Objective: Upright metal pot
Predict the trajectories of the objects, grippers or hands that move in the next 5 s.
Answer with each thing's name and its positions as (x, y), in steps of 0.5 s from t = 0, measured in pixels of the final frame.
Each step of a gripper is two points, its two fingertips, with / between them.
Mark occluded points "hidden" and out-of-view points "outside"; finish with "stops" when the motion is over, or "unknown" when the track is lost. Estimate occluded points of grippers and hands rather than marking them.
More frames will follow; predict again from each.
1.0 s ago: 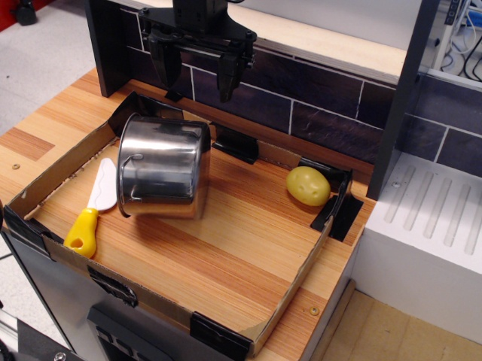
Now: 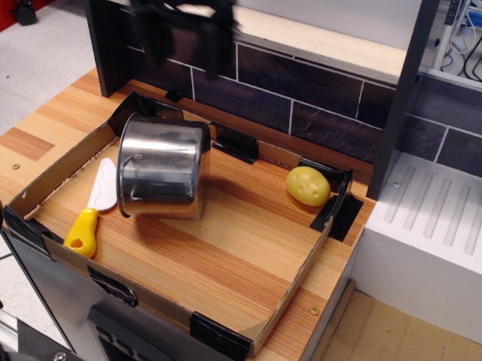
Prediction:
stainless steel pot: (163, 167) (163, 167) (163, 167) (163, 167) (163, 167) (164, 161) (164, 160) (143, 155) (141, 140) (153, 139) (167, 152)
black robot gripper: (157, 66)/(212, 80) (82, 99)/(131, 115) (68, 141)/(112, 155) (87, 155)/(130, 164) (106, 163)/(150, 174) (121, 179)/(152, 187) (114, 184)/(139, 190) (98, 169)/(128, 183) (101, 165)/(131, 190) (120, 160)/(148, 188) (134, 147)/(167, 188)

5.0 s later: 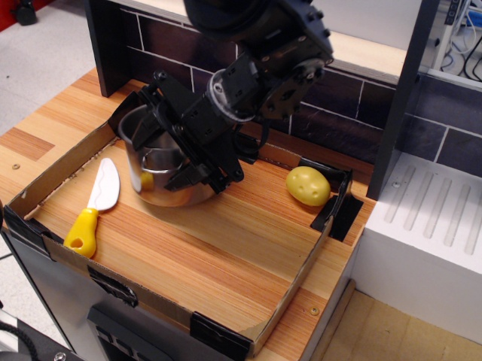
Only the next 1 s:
black robot gripper: (134, 147)/(167, 188) (123, 124)/(175, 163) (122, 77)/(180, 92)

